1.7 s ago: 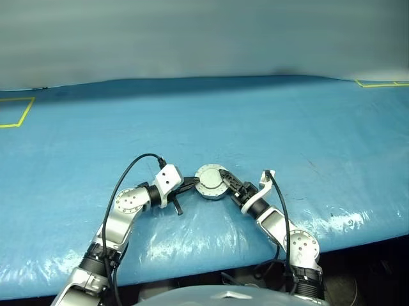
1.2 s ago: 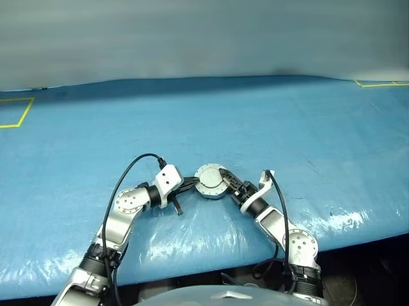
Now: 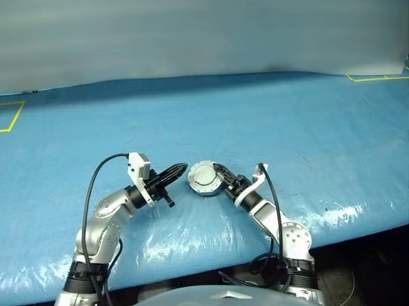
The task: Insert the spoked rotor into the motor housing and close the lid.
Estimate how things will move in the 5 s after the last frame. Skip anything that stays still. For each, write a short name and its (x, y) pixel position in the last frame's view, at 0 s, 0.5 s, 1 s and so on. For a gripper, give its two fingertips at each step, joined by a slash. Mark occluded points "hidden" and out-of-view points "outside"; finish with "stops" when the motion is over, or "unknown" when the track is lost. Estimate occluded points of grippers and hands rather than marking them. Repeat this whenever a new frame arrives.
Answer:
round silver lid: (206, 177) (205, 172) (207, 171) (208, 171) (209, 171) (210, 171) (210, 170) (209, 170) (209, 170) (207, 169) (205, 166)
round metal motor housing: (206, 180) (206, 177) (207, 175) (208, 175) (209, 175) (210, 175) (210, 175) (209, 175) (209, 175) (207, 173) (206, 171)
left gripper: (188, 164)/(187, 168) (176, 161)/(175, 164) (167, 158)/(165, 162) (184, 164)/(182, 168) (198, 169)/(196, 172) (199, 170)/(196, 173) (199, 171)/(196, 174) (199, 172)/(196, 175) (199, 173)/(196, 176) (199, 174)/(195, 178) (199, 177)/(195, 180)
right gripper: (213, 164)/(217, 173) (211, 154)/(214, 163) (208, 147)/(212, 156) (219, 146)/(223, 155) (228, 149)/(231, 157) (228, 166)/(231, 173) (227, 170)/(229, 177) (224, 169)/(227, 176) (222, 167)/(226, 176) (217, 169)/(221, 178) (215, 170)/(218, 180)

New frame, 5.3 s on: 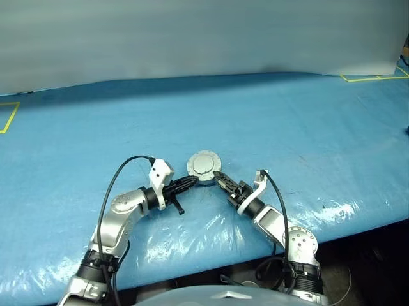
round silver lid: (204, 165) (205, 157) (195, 141) (188, 140) (184, 143) (187, 142) (186, 137) (154, 137) (139, 152) (129, 156) (128, 156)
round metal motor housing: (204, 170) (206, 162) (196, 145) (188, 143) (184, 146) (187, 145) (186, 141) (155, 140) (140, 156) (130, 160) (129, 160)
left gripper: (199, 178)/(195, 181) (175, 164)/(172, 168) (169, 160)/(169, 165) (182, 151)/(180, 159) (192, 139)/(189, 152) (195, 138)/(192, 152) (193, 134)/(190, 147) (160, 132)/(157, 144) (148, 146)/(142, 159) (139, 153)/(125, 164) (143, 162)/(117, 168)
right gripper: (213, 171)/(217, 180) (215, 164)/(217, 172) (207, 149)/(208, 157) (201, 149)/(203, 156) (197, 150)/(199, 159) (199, 150)/(201, 159) (199, 148)/(203, 158) (201, 149)/(205, 158) (202, 153)/(206, 162) (213, 159)/(223, 166) (237, 168)/(256, 171)

